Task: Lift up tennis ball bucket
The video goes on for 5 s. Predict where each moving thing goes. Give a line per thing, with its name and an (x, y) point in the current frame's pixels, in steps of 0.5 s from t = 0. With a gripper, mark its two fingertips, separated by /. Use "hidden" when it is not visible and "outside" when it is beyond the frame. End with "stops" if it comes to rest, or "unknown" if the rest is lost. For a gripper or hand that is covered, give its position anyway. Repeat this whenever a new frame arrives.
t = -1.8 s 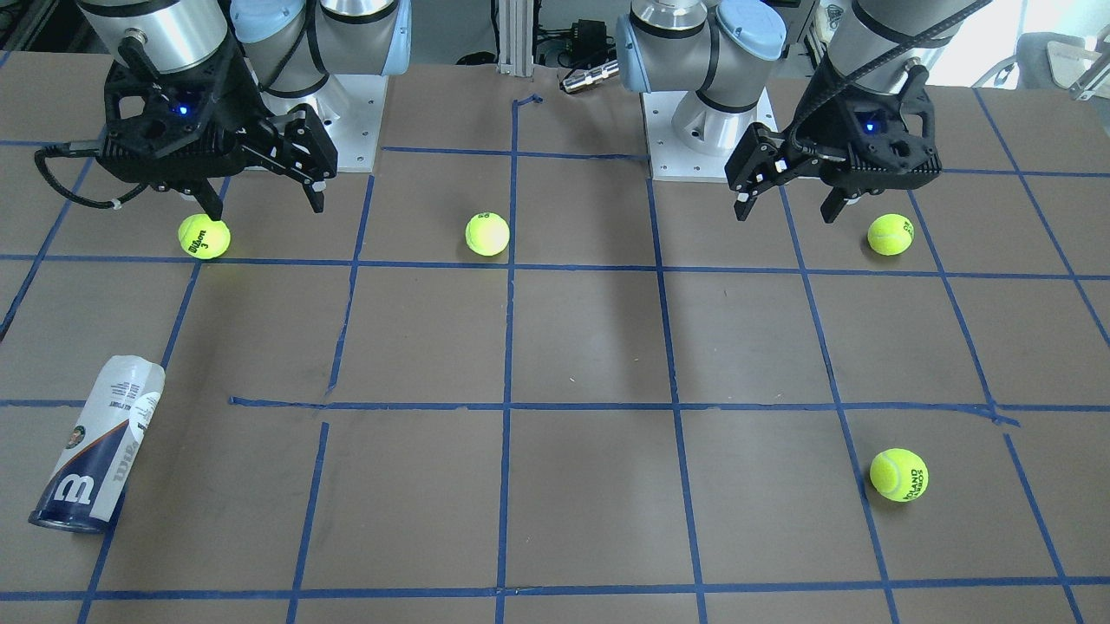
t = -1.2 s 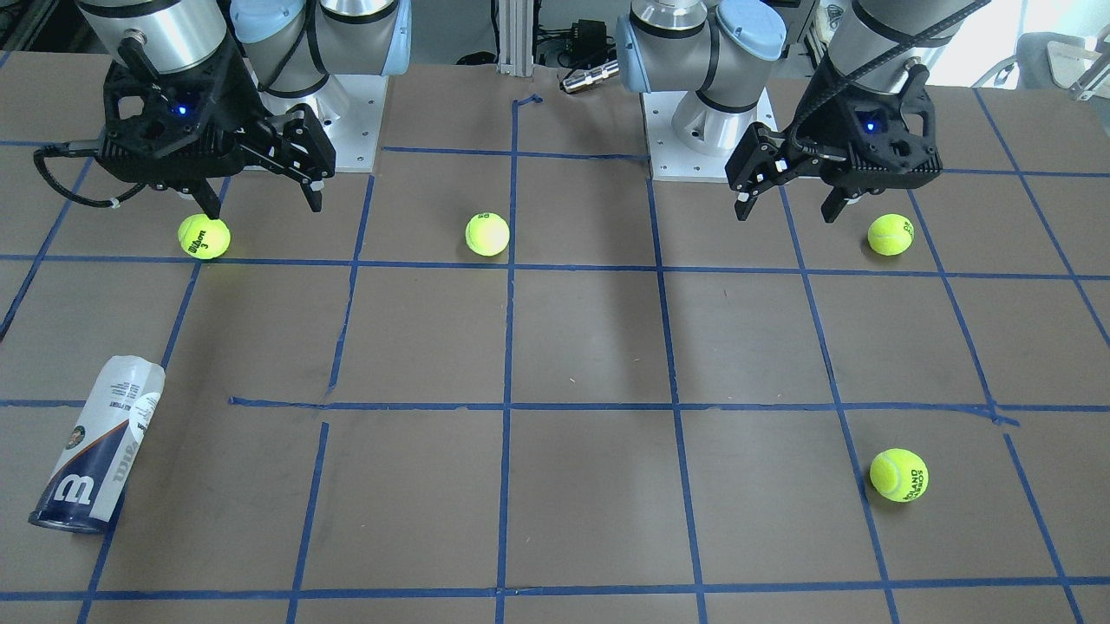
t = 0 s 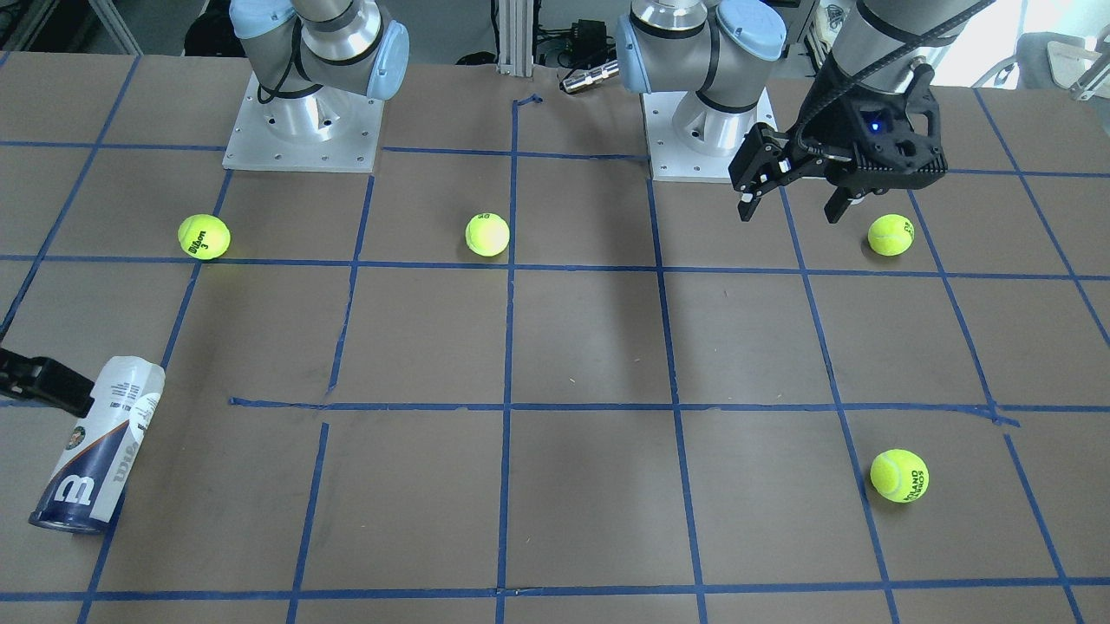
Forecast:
white and blue tennis ball can: (101, 444) (101, 444) (102, 444) (104, 444) (106, 444) (106, 444) (112, 444) (151, 444) (285, 423) (419, 402) (540, 383)
robot's left gripper: (824, 217)/(745, 216) (824, 216)/(745, 215) (825, 216)/(746, 215) (826, 215)/(747, 214) (827, 215)/(747, 214) (828, 215)/(749, 214) (829, 215)/(750, 214) (831, 215)/(751, 214) (871, 215)/(793, 220) (935, 215)/(862, 224) (977, 214)/(906, 224)
robot's right gripper: (81, 417)/outside (94, 481)/(19, 465) (126, 466)/(57, 455) (141, 460)/(74, 450) (153, 454)/(86, 445) (148, 453)/(91, 447) (140, 453)/(92, 450) (185, 448)/(133, 460) (328, 426)/(287, 463) (459, 399)/(441, 446) (551, 363)/(553, 407)

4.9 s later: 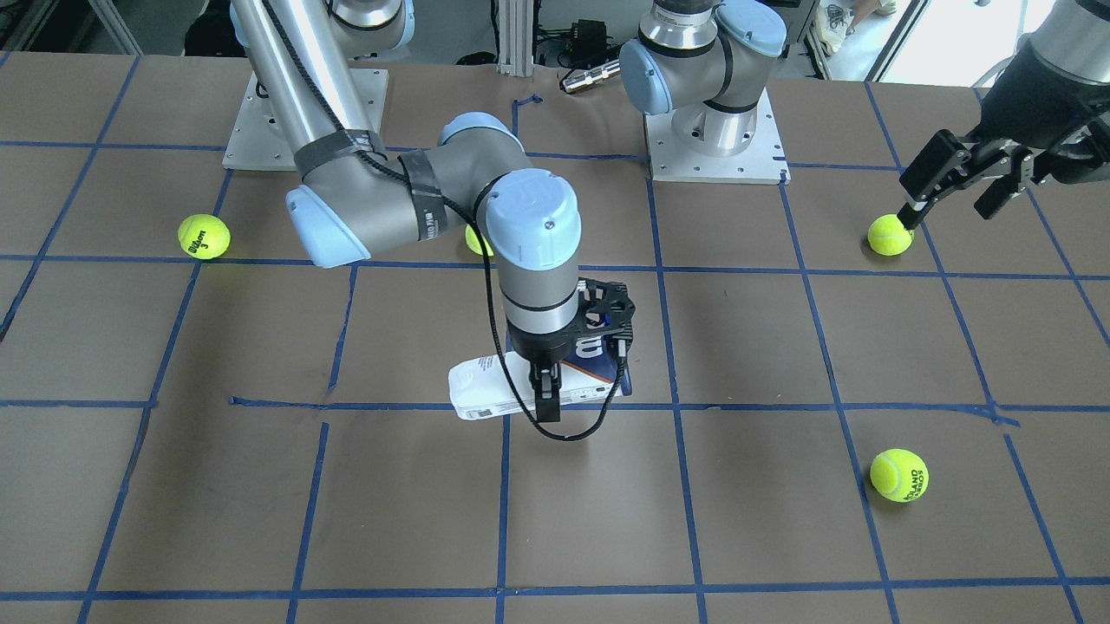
white and blue tennis ball can: (539, 383) (550, 385) (560, 388) (570, 390) stops
robot's left gripper: (976, 213)/(905, 224) (979, 214)/(908, 224) (979, 213)/(908, 223) (979, 214)/(907, 223) (978, 214)/(907, 223) (972, 219)/(902, 228) (929, 252)/(867, 253) (848, 321)/(801, 313) (785, 356)/(746, 341) (726, 371)/(692, 353) (684, 377)/(652, 362)
robot's right gripper: (542, 367)/(543, 412) (576, 364)/(583, 406) (578, 371)/(582, 415) (574, 369)/(577, 420) (575, 366)/(578, 421) (566, 353)/(561, 412) (473, 320)/(441, 385) (371, 273)/(310, 335) (336, 227)/(250, 270) (317, 209)/(218, 224) (303, 204)/(204, 207)

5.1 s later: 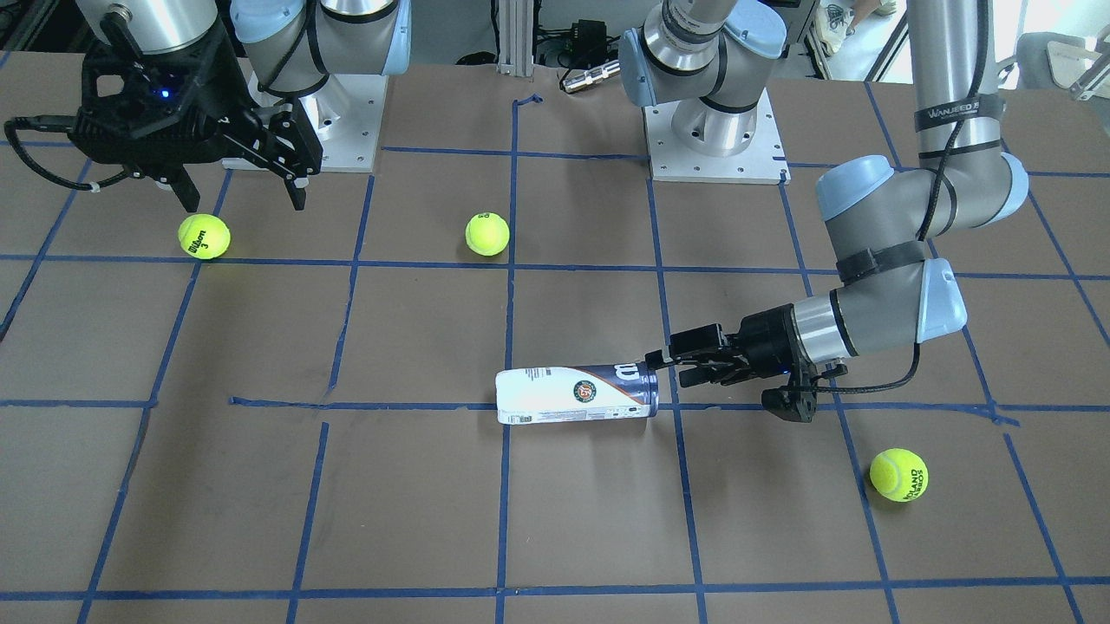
white and blue tennis ball can: (578, 393) (578, 393) (578, 393) (581, 401) (589, 414) (617, 437) (649, 462) (652, 475) (653, 484) stops
robot's left gripper: (678, 379)/(646, 363) (657, 385)/(627, 371) (643, 392)/(613, 377) (630, 391)/(611, 382) (627, 403)/(627, 403) (638, 439)/(638, 439) (683, 464)/(683, 464) (668, 462)/(668, 462) (642, 472)/(642, 472) (630, 465)/(612, 466) (663, 435)/(583, 441)

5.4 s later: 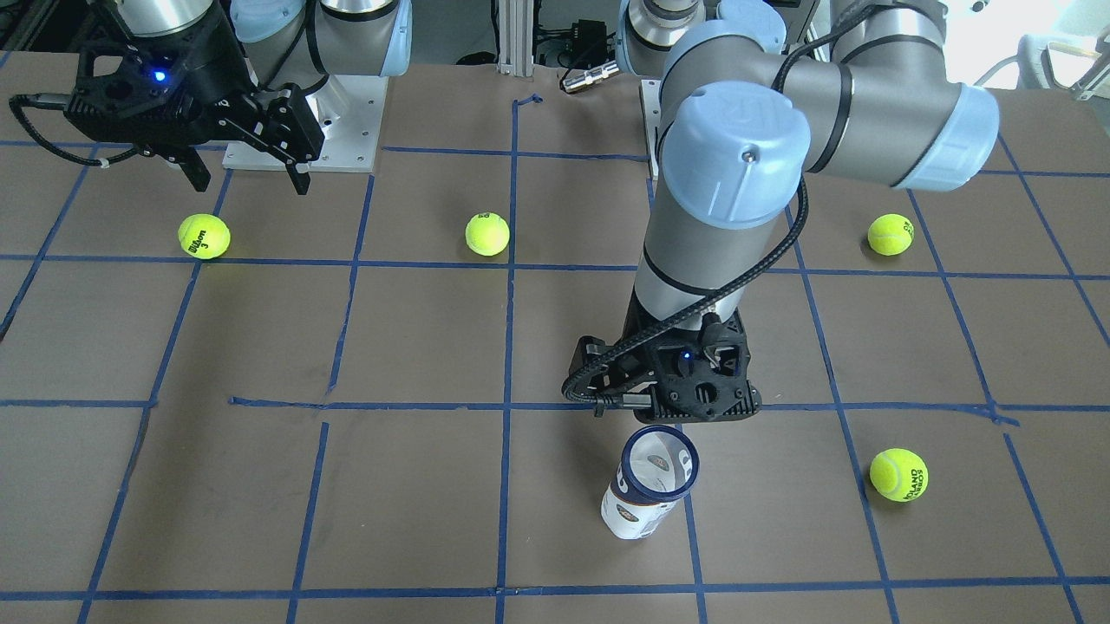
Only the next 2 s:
robot's left gripper: (691, 403)/(604, 409) (801, 353)/(711, 353) (854, 299)/(769, 298) (873, 264)/(787, 267) (869, 251)/(784, 255)

